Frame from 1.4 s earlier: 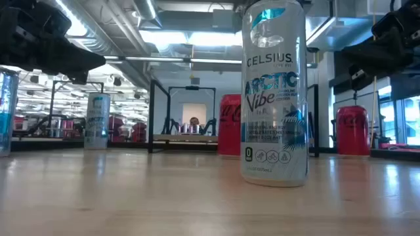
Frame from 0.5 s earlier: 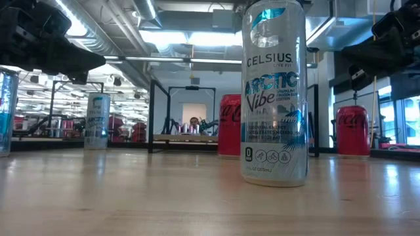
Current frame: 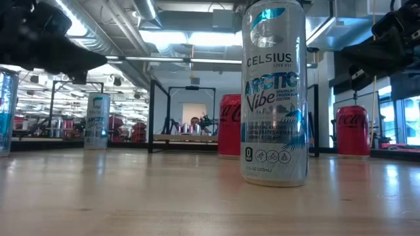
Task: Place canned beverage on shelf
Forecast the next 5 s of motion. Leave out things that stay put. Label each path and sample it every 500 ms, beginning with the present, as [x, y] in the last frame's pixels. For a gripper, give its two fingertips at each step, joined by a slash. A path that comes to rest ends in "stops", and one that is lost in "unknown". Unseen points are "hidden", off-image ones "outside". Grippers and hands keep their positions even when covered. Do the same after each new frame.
robot's left gripper: [109, 58]/[108, 58] outside [123, 6]/[124, 5] [124, 37]/[125, 37] [108, 58]/[114, 57] [112, 67]/[123, 63] [129, 60]/[139, 55] [120, 73]/[137, 66] [100, 81]/[118, 80] [93, 95]/[112, 99] [89, 107]/[108, 108]
robot's right gripper: [343, 53]/[343, 53] [329, 39]/[329, 39] [335, 34]/[335, 34] [326, 22]/[326, 22] [313, 37]/[313, 37] [302, 46]/[302, 46] [297, 54]/[297, 54] [297, 54]/[297, 54] [292, 63]/[292, 63] [290, 63]/[290, 63] [288, 60]/[288, 60]

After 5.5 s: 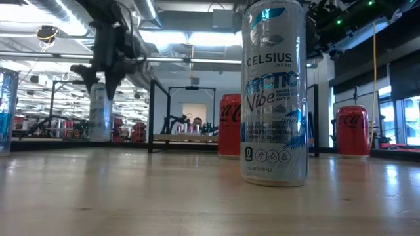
white Celsius can: [100, 112] [126, 64] [162, 33] [190, 36] [196, 54] [194, 74] [192, 93] [185, 105] [181, 106] stops
robot's left gripper: [94, 97]/[108, 97] [112, 54]/[125, 51] [154, 18]/[162, 6] [182, 32]/[189, 19] [189, 40]/[198, 29] [190, 54]/[201, 47] [185, 81]/[197, 78] [180, 93]/[192, 91] [176, 93]/[190, 92] [174, 93]/[192, 90] [180, 60]/[197, 53]
robot's right gripper: [288, 60]/[288, 60] [289, 61]/[289, 61] [269, 46]/[269, 46] [229, 50]/[229, 50] [218, 62]/[218, 62] [226, 63]/[226, 63] [248, 70]/[248, 70] [249, 77]/[249, 77] [248, 76]/[248, 76] [248, 76]/[248, 76] [249, 64]/[249, 64]

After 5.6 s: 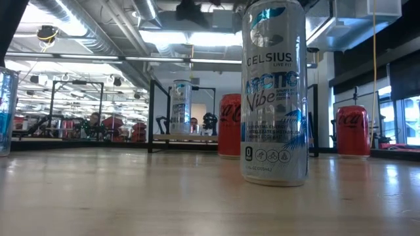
white Celsius can: [274, 92] [274, 92] [274, 92] [275, 92] [275, 92] [264, 91] [229, 31] [199, 60] [179, 87] [175, 103] [174, 103]
robot's left gripper: [209, 25]/[217, 3] [224, 8]/outside [239, 19]/outside [269, 7]/outside [290, 51]/[289, 1] [274, 56]/[279, 29] [233, 19]/outside [190, 45]/[199, 34] [185, 74]/[190, 67] [182, 87]/[185, 81] [181, 88]/[185, 82]
robot's right gripper: [257, 21]/[257, 21] [277, 8]/[277, 8] [289, 6]/[289, 6] [289, 8]/[289, 8] [296, 17]/[296, 17] [307, 27]/[307, 27] [304, 27]/[304, 27] [284, 48]/[284, 48] [270, 59]/[270, 59] [261, 71]/[261, 71] [260, 72]/[260, 72]

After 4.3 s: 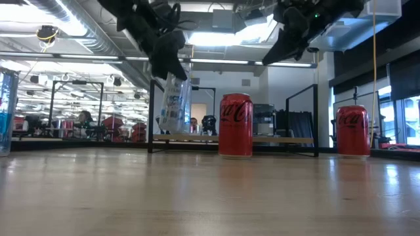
red Coca-Cola can: [236, 127] [236, 127] [236, 127] [236, 127] [236, 127] [236, 127] [236, 127] [237, 127] [231, 107] [224, 94] [215, 105]
robot's left gripper: [182, 85]/[185, 79] [181, 88]/[185, 82] [181, 83]/[184, 76] [182, 60]/[187, 52] [179, 40]/[185, 23] [157, 39]/[156, 19] [151, 39]/[150, 13] [152, 37]/[151, 11] stops
robot's right gripper: [262, 64]/[262, 64] [260, 72]/[260, 72] [260, 72]/[260, 72] [259, 70]/[261, 73] [247, 65]/[248, 75] [232, 52]/[238, 67] [224, 92]/[231, 99] [227, 104]/[233, 108] [217, 78]/[223, 84] [215, 70]/[222, 74] [207, 86]/[215, 90]

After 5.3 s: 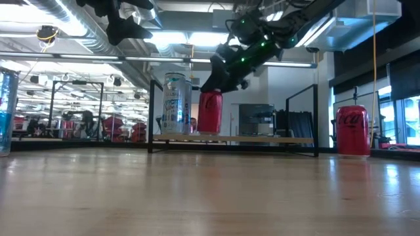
red Coca-Cola can: [353, 132] [353, 132] [353, 132] [353, 132] [353, 132] [354, 132] [354, 132] [356, 127] [347, 103] [301, 74] [248, 77]
robot's right gripper: [203, 90]/[211, 93] [199, 89]/[209, 92] [210, 72]/[222, 77] [271, 52]/[280, 57] [333, 68]/[350, 72] [338, 98]/[359, 99] [340, 115]/[361, 114] [349, 116]/[363, 115] [349, 85]/[362, 90] [296, 51]/[306, 60] [239, 61]/[251, 66]

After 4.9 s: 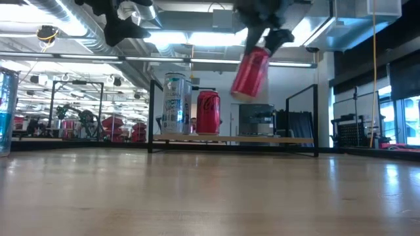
red Coca-Cola can: [251, 74] [235, 88] [220, 101] [211, 109] [211, 110] [211, 110] [211, 110] [206, 110] stops
robot's right gripper: [248, 56]/[260, 63] [215, 78]/[229, 83] [209, 90]/[222, 92] [205, 90]/[221, 93] [197, 83]/[214, 86] [224, 70]/[234, 71] [228, 107]/[236, 104] [211, 101]/[221, 100] [221, 88]/[231, 88] [291, 45]/[297, 50] [391, 45]/[400, 56]

